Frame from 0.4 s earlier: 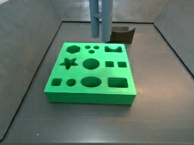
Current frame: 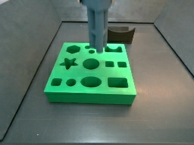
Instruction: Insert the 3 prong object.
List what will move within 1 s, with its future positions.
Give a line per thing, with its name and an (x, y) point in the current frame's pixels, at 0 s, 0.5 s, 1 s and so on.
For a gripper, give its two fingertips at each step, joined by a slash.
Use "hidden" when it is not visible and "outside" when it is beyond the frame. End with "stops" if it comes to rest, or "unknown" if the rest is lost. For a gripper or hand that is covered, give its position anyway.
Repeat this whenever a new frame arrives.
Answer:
blue-gray three-prong object: (98, 18) (96, 28) (95, 23)
robot gripper: (80, 3)/(112, 5) (82, 19)/(108, 22) (82, 14)/(106, 17)

